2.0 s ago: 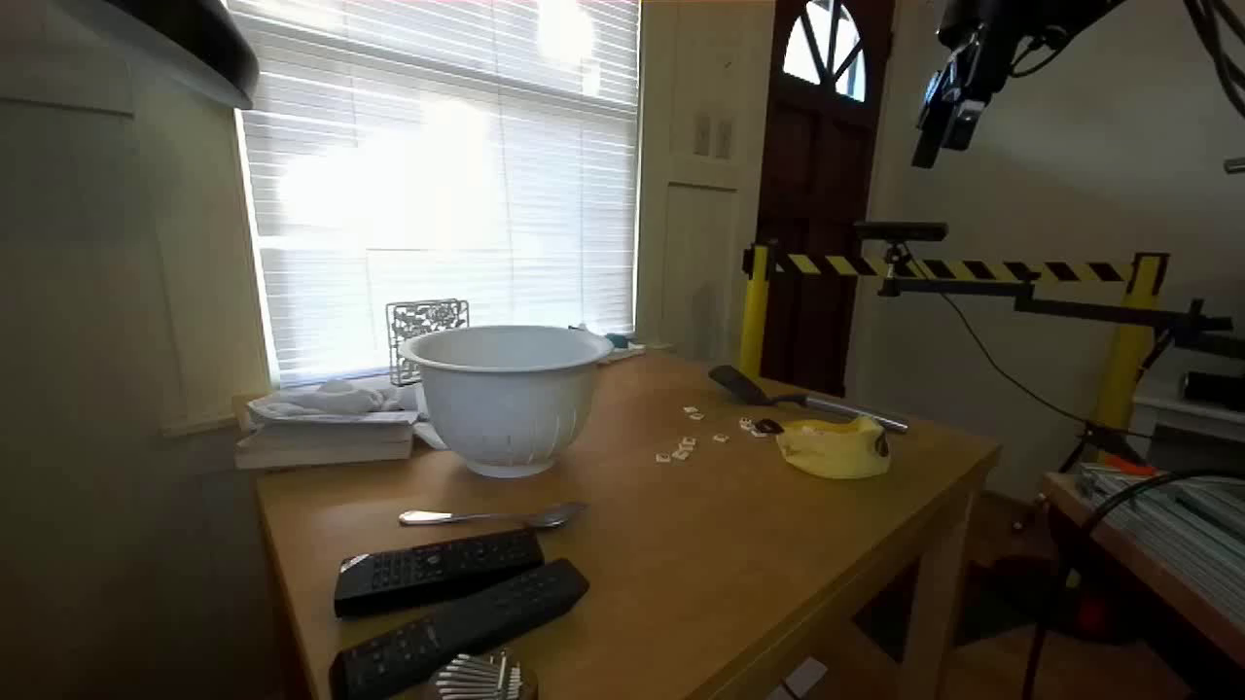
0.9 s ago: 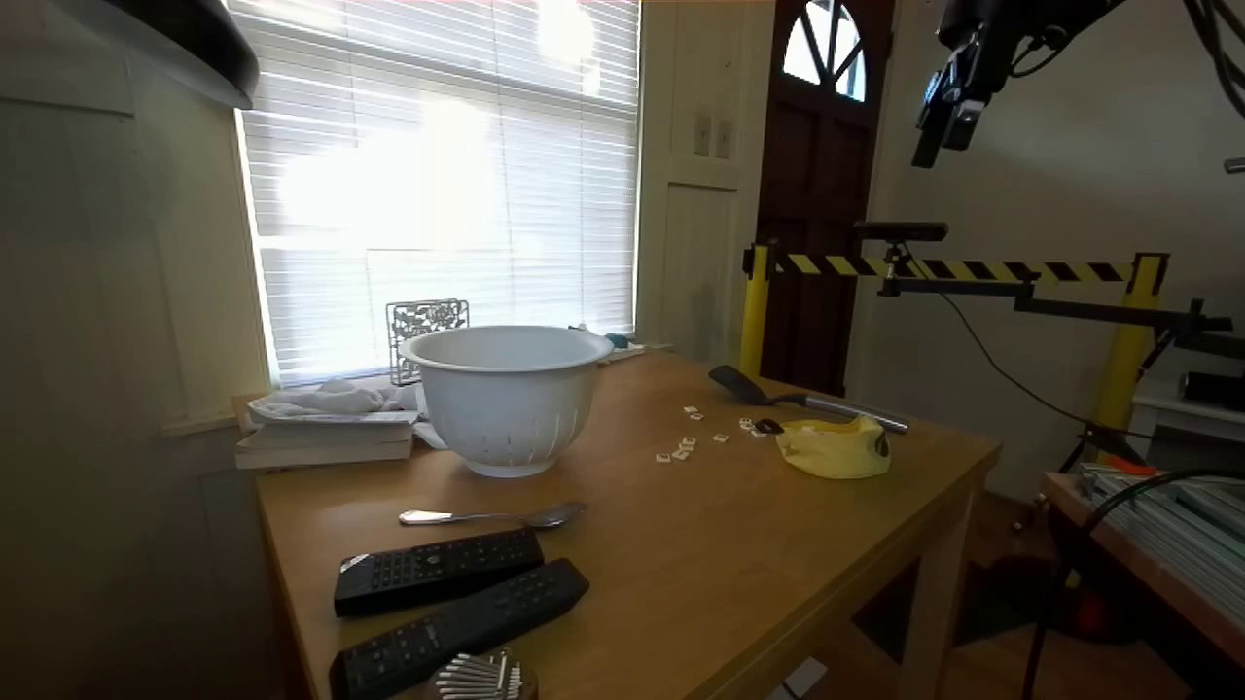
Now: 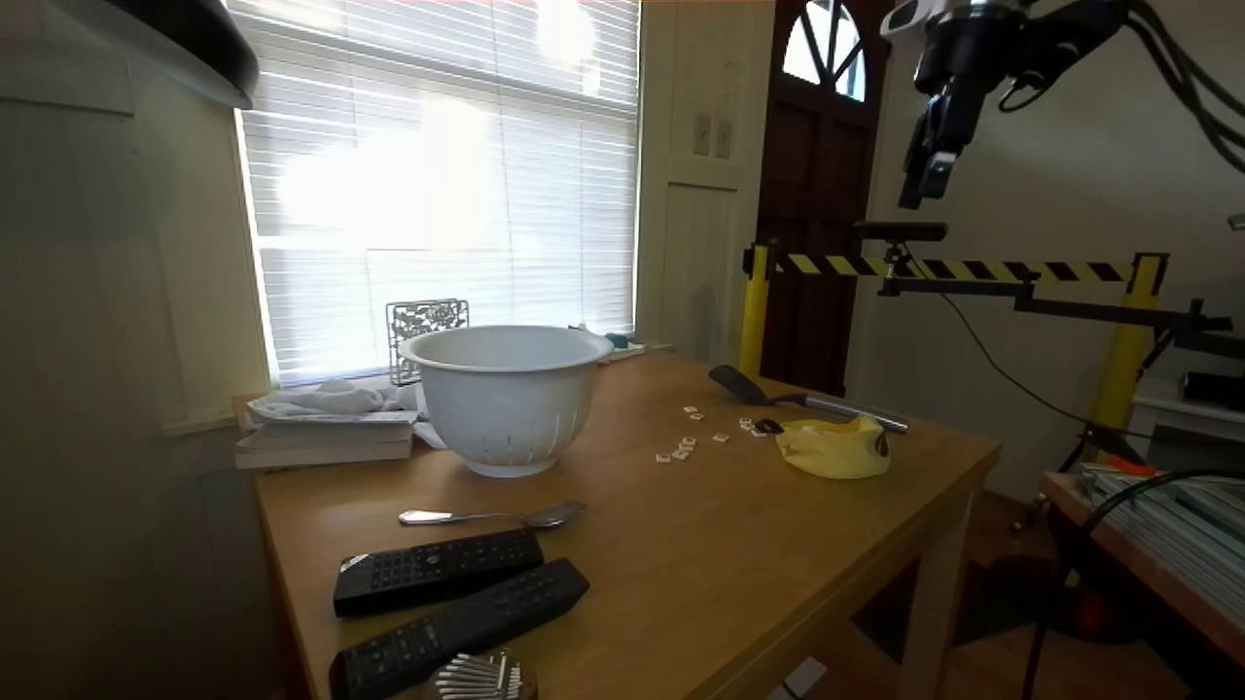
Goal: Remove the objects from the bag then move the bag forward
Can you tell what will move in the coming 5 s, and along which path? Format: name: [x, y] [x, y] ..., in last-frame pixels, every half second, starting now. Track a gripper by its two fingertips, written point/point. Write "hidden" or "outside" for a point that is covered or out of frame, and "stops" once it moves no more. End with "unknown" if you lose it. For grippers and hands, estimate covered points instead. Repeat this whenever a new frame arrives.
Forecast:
gripper: [908, 205]/[927, 196] [857, 292]/[850, 298] [838, 344]/[806, 352] [837, 357]/[801, 366] [863, 392]/[829, 406] [857, 406]/[825, 422] [848, 418]/[817, 432] [835, 430]/[811, 442] [832, 443]/[816, 453] [826, 447]/[821, 451] [826, 431]/[820, 434]

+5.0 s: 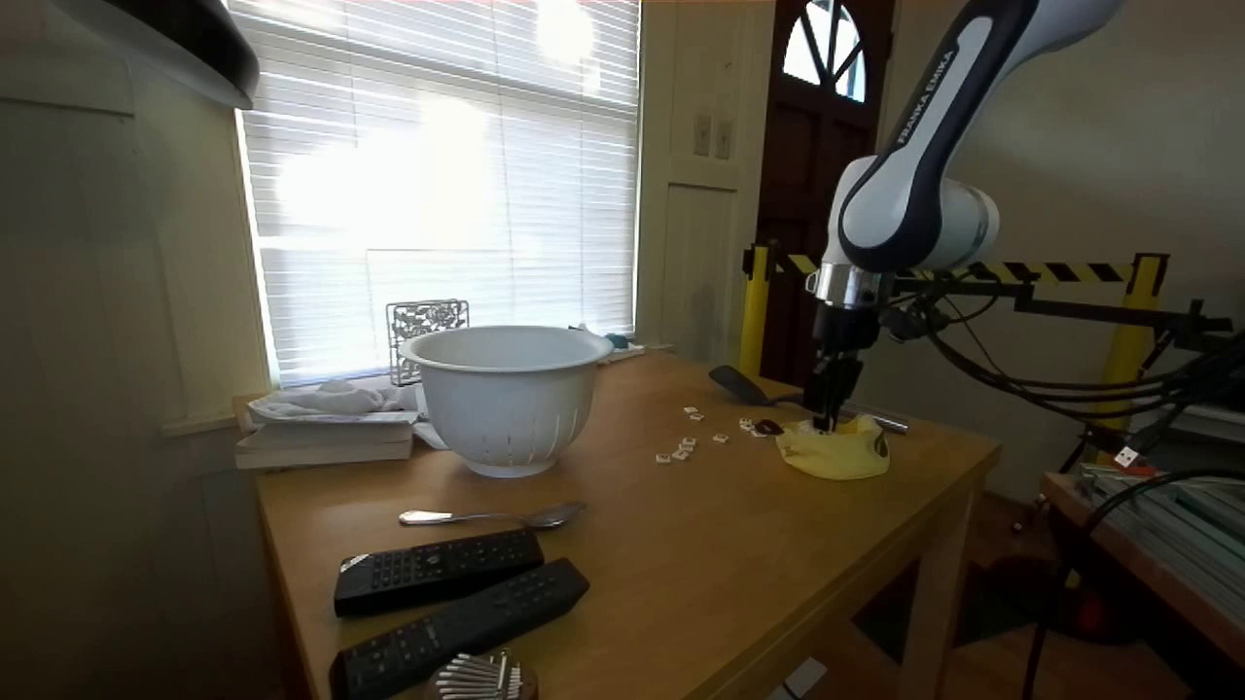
white letter tile: [825, 426] [776, 380] [739, 384] [727, 403] [724, 415] stops
gripper: [826, 431]/[820, 434] [785, 381]/[778, 383] [740, 385]/[732, 387] [731, 405]/[723, 408] [728, 418]/[720, 422] [731, 416]/[712, 424] [736, 400]/[701, 413] [741, 383]/[710, 400] [755, 389]/[729, 410] [762, 393]/[739, 415] [772, 388]/[749, 410]

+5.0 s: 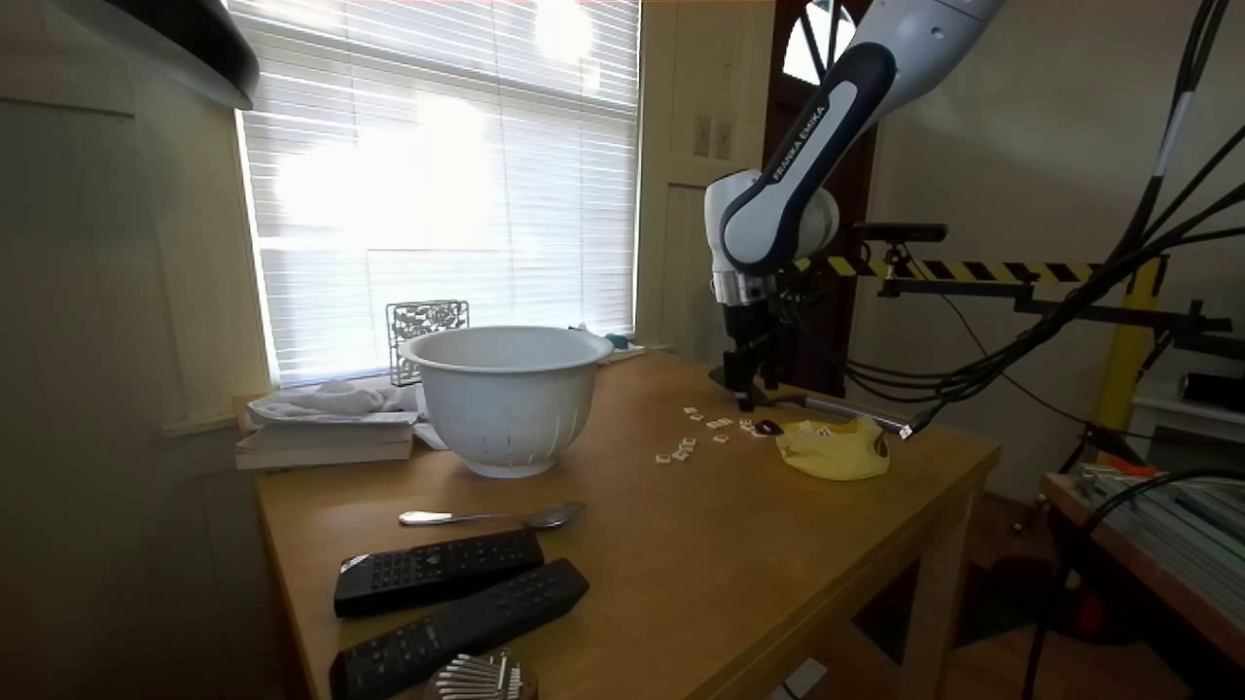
white letter tile: [724, 422] [724, 422] [724, 422] [724, 422] [724, 422] [718, 424] [713, 420] [719, 409] [727, 397] stops
gripper: [772, 388]/[749, 410] [745, 383]/[717, 397] [747, 395]/[721, 407] [739, 409]/[719, 418] [732, 419]/[711, 427] [721, 424]/[712, 427] [718, 421]/[708, 424] [718, 399]/[709, 405] [736, 381]/[730, 389] [740, 387]/[735, 399] [743, 380]/[735, 413]

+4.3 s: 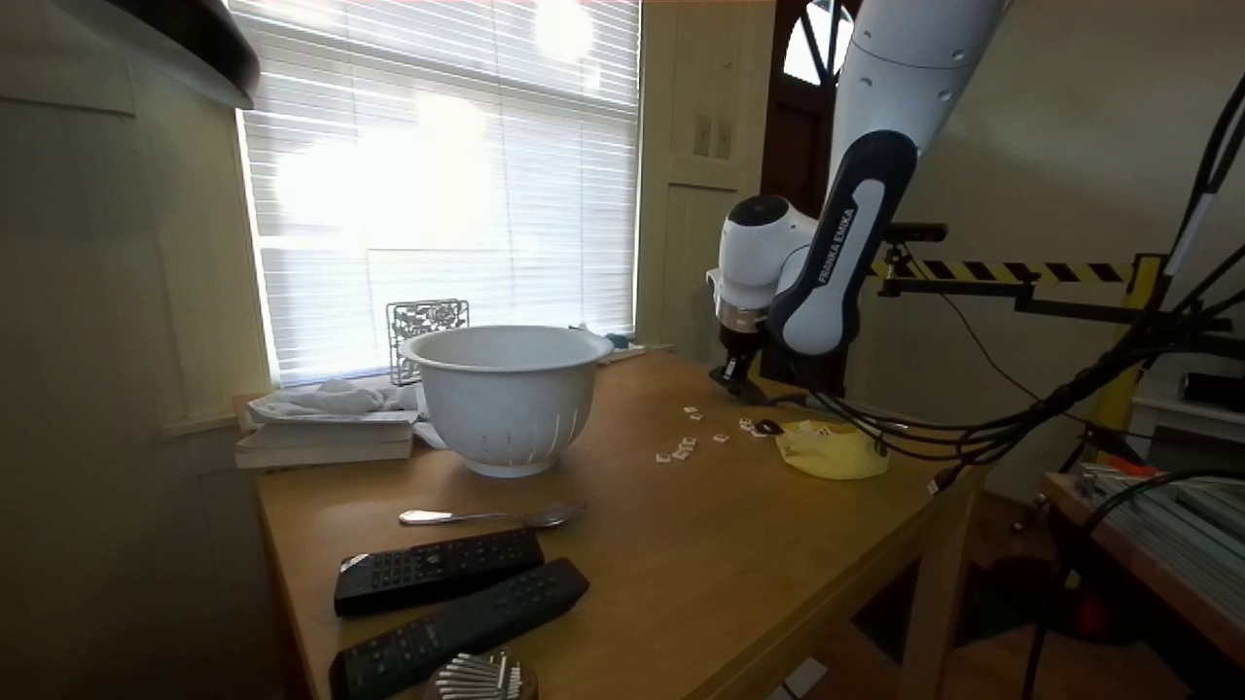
gripper: [738, 382]/[733, 392] [743, 386]/[737, 408] [745, 373]/[737, 415] [749, 372]/[742, 415] [763, 381]/[760, 424] [789, 398]/[792, 436] [793, 411]/[794, 441] [770, 394]/[765, 420] [776, 380]/[767, 407] [803, 388]/[796, 417] [820, 393]/[805, 420]

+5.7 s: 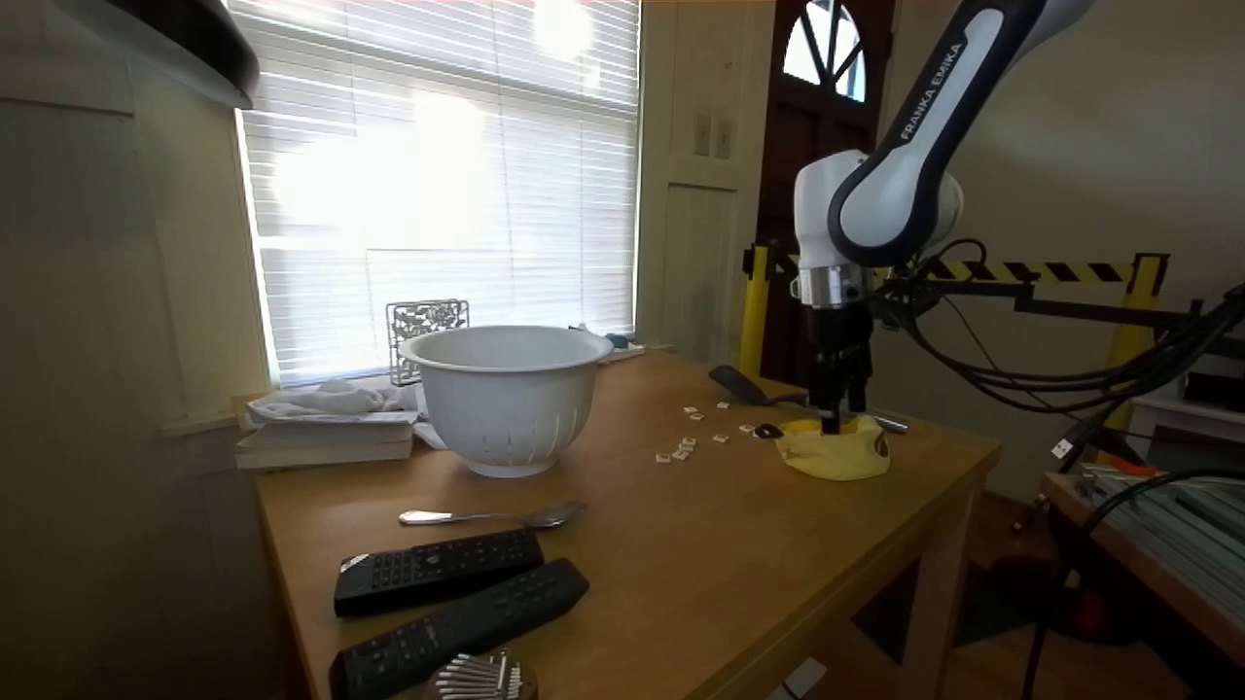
yellow banana-shaped bag: [833, 449] [833, 449] [832, 449] [831, 449] [826, 447] [807, 440] [788, 433] [774, 428] [766, 423] [754, 413] [734, 398]
gripper: [856, 410]/[833, 432] [832, 418]/[802, 436] [835, 424]/[805, 442] [831, 442]/[803, 462] [826, 449]/[813, 459] [821, 438]/[816, 442] [797, 416]/[792, 419] [780, 395]/[774, 398] [779, 394]/[774, 397] [768, 379]/[762, 382] [753, 363]/[746, 365]

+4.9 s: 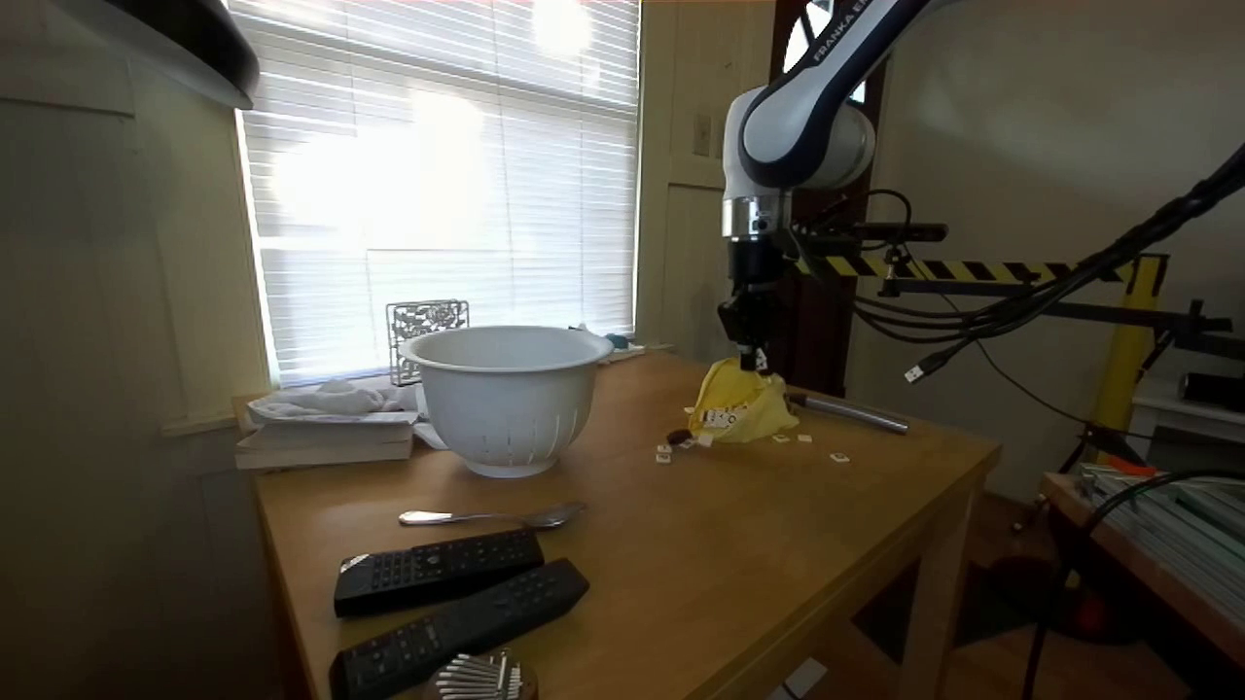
yellow banana-shaped bag: [739, 402] [721, 388] [703, 384] [675, 383] [645, 390] [623, 396] stops
gripper: [757, 367]/[750, 369] [740, 355]/[733, 357] [724, 350]/[717, 351] [693, 349]/[685, 349] [657, 357]/[650, 357] [641, 375]/[633, 375] [636, 382]/[623, 383] [644, 360]/[610, 363] [666, 341]/[627, 349] [717, 350]/[685, 363] [762, 372]/[736, 386]

